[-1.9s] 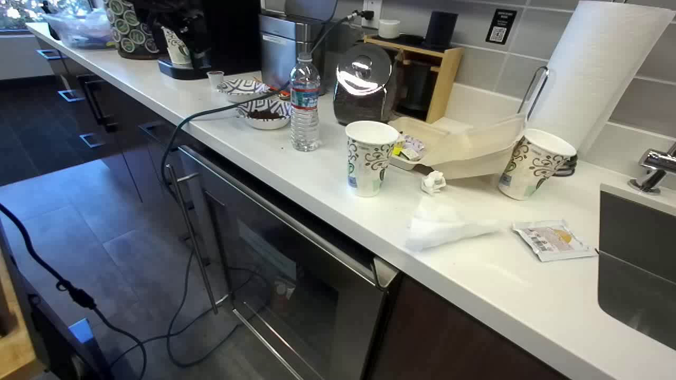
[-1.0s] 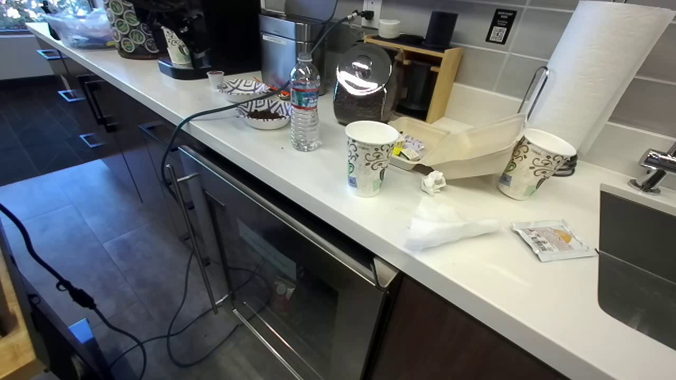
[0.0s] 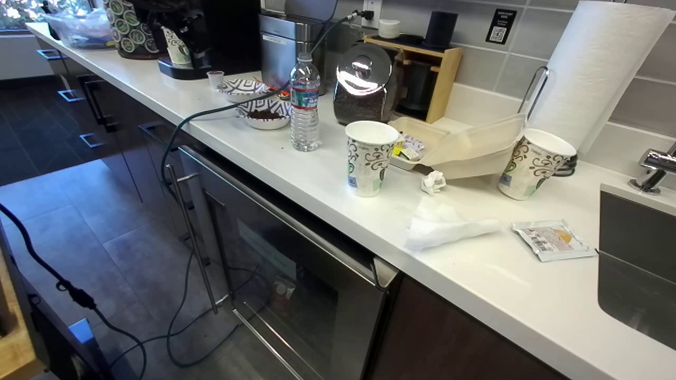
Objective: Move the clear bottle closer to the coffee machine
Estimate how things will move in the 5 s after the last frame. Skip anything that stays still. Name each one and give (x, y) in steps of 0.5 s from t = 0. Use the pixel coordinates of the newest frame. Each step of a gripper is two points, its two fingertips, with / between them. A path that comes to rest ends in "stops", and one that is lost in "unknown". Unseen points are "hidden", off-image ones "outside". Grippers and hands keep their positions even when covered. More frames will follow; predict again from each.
black robot gripper: (163, 50)/(199, 61) (171, 41)/(206, 49) outside (249, 1)/(281, 6) (267, 11)/(304, 18) (276, 34)/(308, 40) (277, 36)/(310, 42) (283, 41)/(314, 46) (291, 53)/(318, 54) (295, 56)/(316, 55) (297, 55)/(312, 52)

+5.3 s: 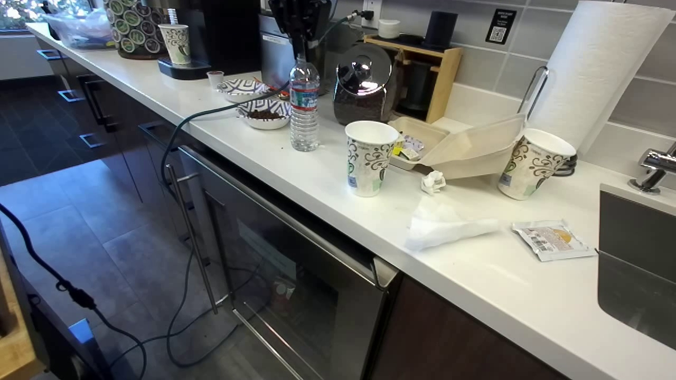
clear plastic water bottle: (304, 101) (292, 86) (265, 61) (228, 47) (214, 45) (226, 40) (232, 37) (232, 40) (231, 43) (226, 48) (224, 51)
black robot gripper: (299, 55)/(309, 51) (284, 39)/(297, 36) (253, 14)/(267, 14) (214, 1)/(228, 1) (200, 0)/(215, 0) (211, 0)/(225, 0) (218, 2)/(232, 2) (221, 6)/(234, 6) (221, 11)/(234, 11) (216, 16)/(231, 16) (208, 15)/(233, 17)

